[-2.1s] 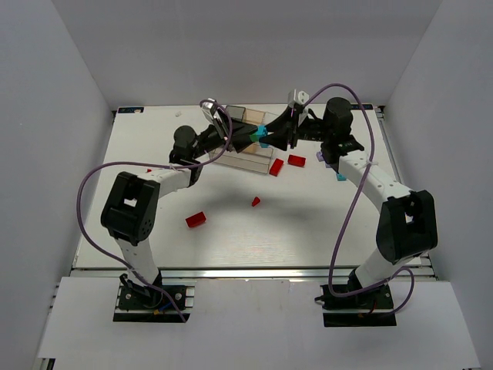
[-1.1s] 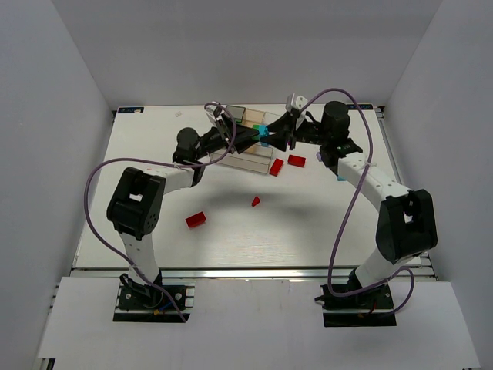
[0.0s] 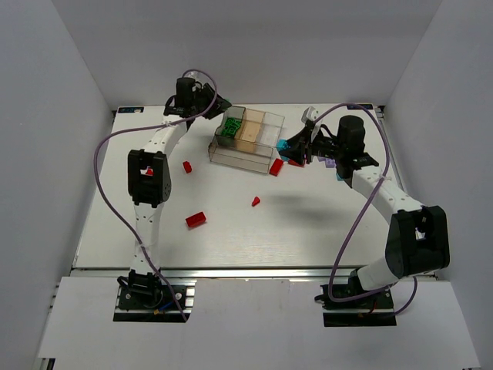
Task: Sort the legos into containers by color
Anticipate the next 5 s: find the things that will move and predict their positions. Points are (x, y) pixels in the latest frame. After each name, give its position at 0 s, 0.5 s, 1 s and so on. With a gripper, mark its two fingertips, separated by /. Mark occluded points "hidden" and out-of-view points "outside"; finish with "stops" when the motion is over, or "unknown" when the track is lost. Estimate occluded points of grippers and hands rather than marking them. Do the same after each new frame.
green lego brick: (226, 104) (224, 122) (228, 129) stops
long cyan lego brick: (283, 150) (285, 150) (283, 147) (275, 131) (251, 121) (245, 126) (251, 133) stops
small cyan lego brick: (341, 176) (341, 176) (341, 176) (341, 176) hidden (341, 176) (341, 176) (341, 176) (341, 176) (321, 158) (285, 139)
robot's left gripper: (225, 110)/(231, 105) (223, 126)/(229, 122) (222, 128)/(233, 121) (208, 111)/(222, 103) (185, 147)/(204, 138) (173, 165)/(195, 155) (174, 173)/(195, 164) (177, 172)/(197, 162) (180, 176)/(198, 165) (179, 176)/(198, 165) (179, 181)/(198, 169)
robot's right gripper: (279, 151)/(283, 143) (282, 151)/(285, 143) (282, 152)/(285, 144) (271, 130)/(275, 125) (241, 118)/(246, 114) (239, 126)/(249, 119) (296, 96)/(298, 95) (333, 164)/(350, 161) (334, 181)/(349, 178) (334, 173)/(341, 171) (264, 129)/(269, 123)

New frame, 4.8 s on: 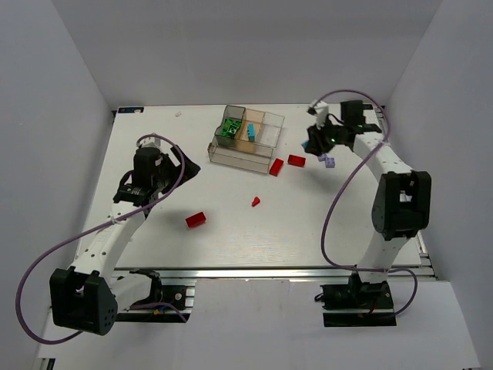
small cyan lego brick: (307, 146) (264, 132) (247, 136) (246, 141) stops
purple lego brick: (330, 163) hidden hidden (330, 163) (330, 163) (330, 163) hidden (321, 152) (276, 128) (265, 123) (271, 139)
robot's left gripper: (180, 179)/(198, 167) (179, 186)/(198, 174) (183, 203)/(202, 193) (186, 205)/(205, 193) (187, 206)/(206, 193) (187, 204)/(206, 192) (187, 203)/(206, 191) (189, 196)/(208, 184) (190, 193)/(209, 181) (190, 191)/(208, 179) (191, 189)/(209, 177)
robot's right gripper: (305, 150)/(310, 145) (250, 127)/(256, 123) (244, 125)/(253, 118) (293, 120)/(305, 115) (320, 155)/(336, 149) (324, 166)/(339, 160) (328, 166)/(336, 163) (323, 149)/(329, 144) (269, 127)/(274, 122) (264, 127)/(270, 122) (269, 130)/(277, 123)

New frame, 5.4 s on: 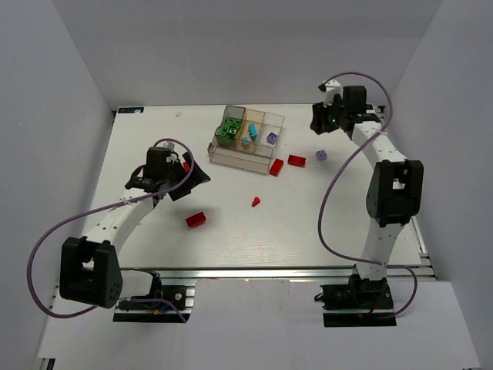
purple lego brick: (321, 156) hidden hidden (298, 133) (267, 124) (265, 144) (266, 148) (266, 148) (266, 148) hidden hidden
red rectangular lego brick: (297, 160) (297, 160) (297, 160) (297, 160) (297, 160) (297, 160) (297, 160) (297, 160) (297, 160) (282, 154) (263, 144)
robot's left gripper: (191, 190)/(209, 178) (193, 189)/(210, 178) (193, 189)/(210, 178) (192, 192)/(209, 181) (189, 190)/(207, 179) (188, 192)/(206, 181) (188, 195)/(206, 183) (189, 197)/(207, 185) stops
robot's right gripper: (310, 127)/(321, 123) (315, 159)/(329, 154) (319, 159)/(326, 156) (296, 127)/(302, 123) (265, 131)/(270, 126) (264, 133)/(273, 125) (294, 152)/(299, 135) (296, 171)/(302, 155) (296, 168)/(301, 154) (297, 165)/(299, 159) (267, 146)/(269, 139)

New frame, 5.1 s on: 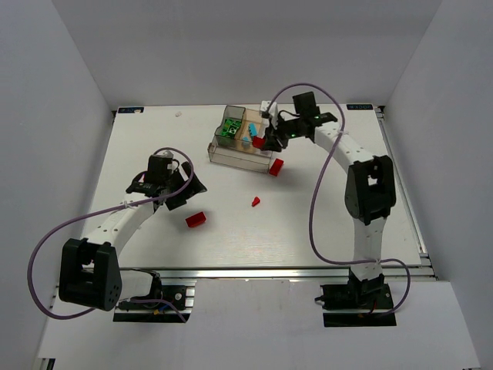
red rectangular lego brick: (260, 143) (260, 159) stops
small red lego brick: hidden (187, 166) (187, 166) (187, 166) (187, 166) (188, 167) (190, 167) (211, 159) (233, 152) (245, 157) (247, 160)
robot's left gripper: (187, 201)/(205, 189) (179, 198)/(199, 186) (170, 170)/(182, 163) (175, 161)/(190, 153) (180, 166)/(194, 159) (183, 171)/(194, 166) (188, 168)/(193, 166) (215, 136)/(220, 133) (228, 141)/(235, 135) (227, 138)/(234, 133) (191, 163)/(205, 154)
robot's right gripper: (261, 148)/(263, 141) (255, 156)/(261, 145) (266, 137)/(269, 132) (278, 149)/(285, 140) (281, 150)/(289, 142) (281, 151)/(289, 142) (282, 152)/(290, 144) (283, 154)/(291, 145) (284, 157)/(293, 147) (289, 169)/(295, 149) (290, 173)/(283, 155)

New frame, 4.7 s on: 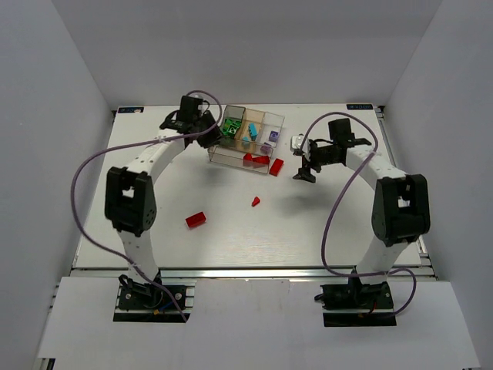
red rectangular lego brick: (276, 167) (276, 167) (276, 167) (276, 167) (276, 168) (280, 175) (283, 182) (270, 161) (251, 147) (251, 155) (249, 153)
robot's left gripper: (219, 142)/(225, 138) (187, 176)/(201, 167) (178, 186)/(193, 175) (177, 191)/(191, 180) (176, 192)/(190, 181) (176, 192)/(190, 181) (175, 195)/(190, 184) (168, 196)/(185, 185) (154, 186)/(174, 174) (145, 180)/(164, 168) (145, 186)/(161, 173)
robot's right gripper: (292, 177)/(293, 155) (290, 175)/(282, 158) (285, 178)/(276, 163) (284, 175)/(275, 161) (281, 173)/(273, 161) (286, 180)/(279, 172) (288, 184)/(283, 177) (275, 160)/(273, 151) (254, 155)/(256, 147) (255, 152)/(264, 134) (266, 141)/(274, 129)

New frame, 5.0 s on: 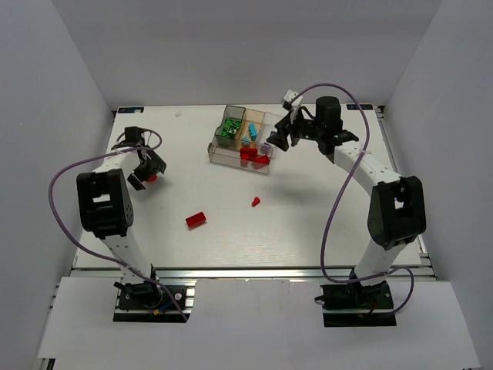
round red lego piece: (151, 177) (151, 174) (154, 172) (177, 156) (222, 143) (234, 152) stops
tiny red lego piece: (256, 201) (256, 201) (256, 201) (256, 201) (256, 201) (256, 201) (256, 201) (255, 201) (252, 187) (247, 159) (253, 158)
robot's left gripper: (144, 187)/(161, 173) (144, 179)/(158, 166) (145, 179)/(155, 170) (165, 155)/(175, 147) (218, 143)/(226, 137) (219, 142)/(230, 135) (209, 133)/(214, 130) (185, 191)/(201, 183) (182, 200)/(198, 192) (186, 210)/(203, 200) (184, 218)/(203, 209)
robot's right gripper: (266, 139)/(274, 126) (268, 141)/(276, 129) (269, 142)/(276, 130) (273, 144)/(276, 140) (276, 150)/(280, 144) (274, 158)/(281, 147) (270, 200)/(264, 182) (261, 211)/(253, 196) (257, 201)/(255, 198) (247, 165)/(247, 161) (255, 152)/(257, 144)

